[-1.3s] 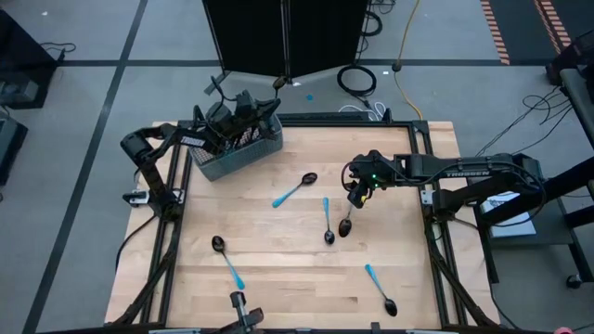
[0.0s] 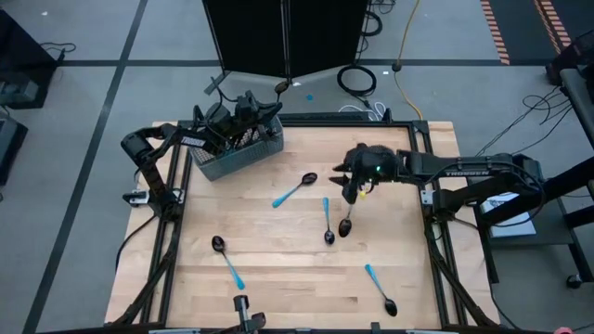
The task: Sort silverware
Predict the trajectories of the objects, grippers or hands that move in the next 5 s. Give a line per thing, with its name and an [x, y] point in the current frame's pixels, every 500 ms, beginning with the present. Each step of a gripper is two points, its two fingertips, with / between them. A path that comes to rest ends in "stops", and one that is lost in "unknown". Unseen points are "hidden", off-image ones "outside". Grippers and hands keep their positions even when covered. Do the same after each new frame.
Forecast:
blue-handled spoon: [277, 109] [277, 111] [278, 113] [279, 115] [278, 113] [278, 112] [280, 116] [281, 119] [282, 124] [283, 127] [289, 118]
robot's left gripper: [282, 106]/[282, 106] [281, 104]/[281, 104] [284, 109]/[284, 109] [286, 112]/[286, 112] [286, 113]/[286, 113] [283, 109]/[283, 109] [286, 114]/[286, 114] [287, 117]/[287, 117] [289, 122]/[289, 122] [291, 127]/[291, 129] [272, 109]/[271, 115]
robot's right gripper: [330, 179]/[333, 170] [316, 136]/[318, 127] [308, 107]/[309, 97] [287, 107]/[286, 97] [285, 101]/[285, 91] [296, 102]/[297, 93] [290, 106]/[292, 95] [285, 103]/[287, 91] [285, 104]/[286, 100] [286, 108]/[286, 108] [296, 95]/[296, 95]

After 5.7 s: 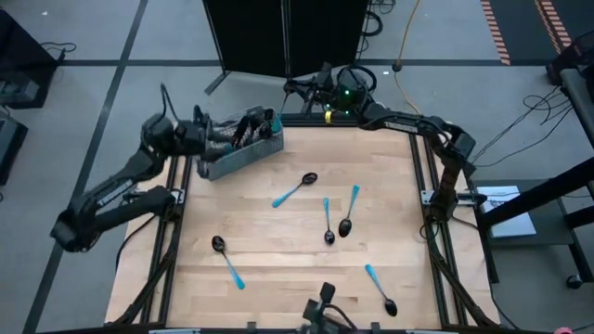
blue-handled spoon: [282, 108] [280, 113] [276, 123] [272, 126] [266, 126] stops
robot's left gripper: [236, 140]/[236, 148] [231, 146]/[231, 154] [231, 146]/[231, 154] [232, 148]/[233, 156] [232, 148]/[232, 156] [232, 153]/[231, 161] [233, 173]/[229, 182] [233, 195]/[227, 203] [235, 204]/[229, 212] [238, 208]/[232, 216] [239, 213]/[233, 220]
robot's right gripper: [289, 84]/[289, 84] [288, 86]/[288, 86] [282, 101]/[282, 101] [278, 114]/[279, 109] [285, 108]/[289, 99] [283, 191]/[284, 181] [313, 264]/[316, 257] [362, 292]/[371, 286] [377, 294]/[385, 288] [383, 300]/[391, 294] [387, 297]/[387, 296]

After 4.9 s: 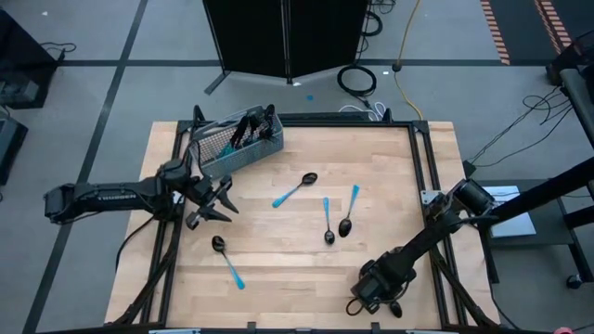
blue-handled spoon: [383, 292] [342, 274] [302, 253] [288, 243] [284, 240] [284, 240] [285, 241] [284, 236] [262, 205] [239, 154] [263, 120]
robot's left gripper: [237, 214]/[231, 221] [241, 212]/[236, 220] [241, 235]/[237, 243] [262, 234]/[261, 239] [284, 234]/[283, 237] [290, 238]/[289, 240] [287, 243]/[287, 243] [287, 242]/[287, 242] [279, 203]/[279, 203] [258, 127]/[258, 127] [267, 103]/[267, 103]
robot's right gripper: [390, 300]/[391, 299] [353, 274]/[353, 274] [300, 263]/[300, 263] [290, 250]/[290, 250] [286, 248]/[286, 248] [285, 248]/[285, 248] [286, 248]/[286, 248] [288, 244]/[292, 239] [323, 212]/[329, 207] [317, 226]/[322, 220] [312, 223]/[317, 218]

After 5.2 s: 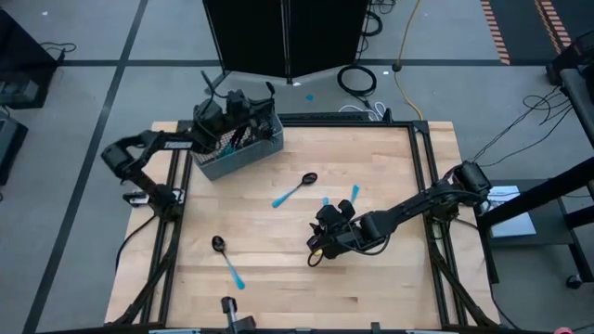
robot's right gripper: [311, 223]/[316, 218] [311, 227]/[316, 221] [310, 227]/[315, 221] [310, 227]/[315, 221] [308, 229]/[313, 223] [304, 230]/[308, 224] [304, 230]/[308, 223] [300, 228]/[304, 221] [300, 236]/[304, 228] stops

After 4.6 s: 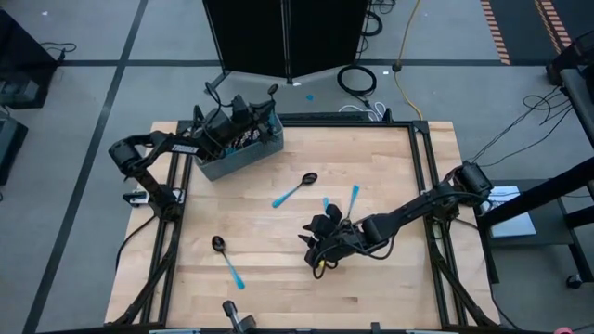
blue-handled spoon: [272, 108] [274, 106] [277, 109] [272, 109] [270, 109] [272, 110] [273, 118] [271, 124] stops
robot's left gripper: [276, 109]/[276, 109] [276, 104]/[276, 104] [281, 99]/[281, 99] [276, 103]/[276, 103] [271, 102]/[271, 102] [276, 105]/[276, 105] [278, 108]/[279, 109] [276, 106]/[279, 109] [270, 103]/[272, 106] [268, 157]/[268, 162] [260, 241]/[257, 246]
robot's right gripper: [299, 235]/[303, 228] [299, 234]/[303, 226] [299, 234]/[303, 226] [300, 235]/[303, 227] [296, 233]/[300, 225] [291, 225]/[295, 218] [288, 225]/[291, 217] [288, 225]/[291, 217] [288, 227]/[290, 218] [288, 226]/[291, 219] [299, 244]/[302, 237]

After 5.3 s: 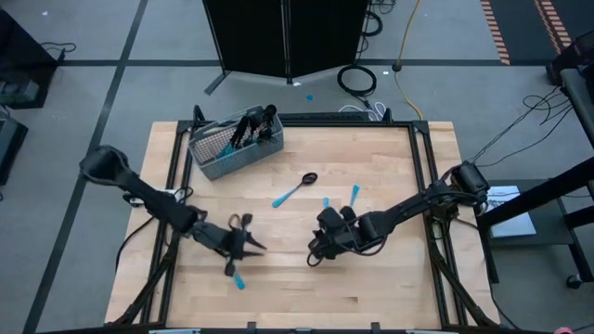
blue-handled spoon: [227, 262] [227, 262] [227, 262] [228, 261] [234, 252] [256, 211] [267, 153] [276, 103] [280, 91] [278, 91] [263, 93]
robot's left gripper: [266, 250]/[264, 255] [230, 271]/[227, 275] [229, 258]/[226, 261] [228, 256]/[225, 259] [228, 254]/[228, 254] [257, 211]/[257, 211] [256, 156]/[256, 156] [273, 96]/[273, 96] [279, 87]/[279, 87] [280, 90]/[280, 90] [261, 91]/[261, 91]
robot's right gripper: [314, 232]/[320, 227] [314, 237]/[319, 231] [313, 239]/[318, 233] [312, 239]/[317, 234] [312, 239]/[317, 233] [312, 239]/[317, 233] [312, 237]/[317, 231] [315, 228]/[320, 222] [317, 213]/[322, 207] [335, 201]/[340, 195] [342, 182]/[347, 176]

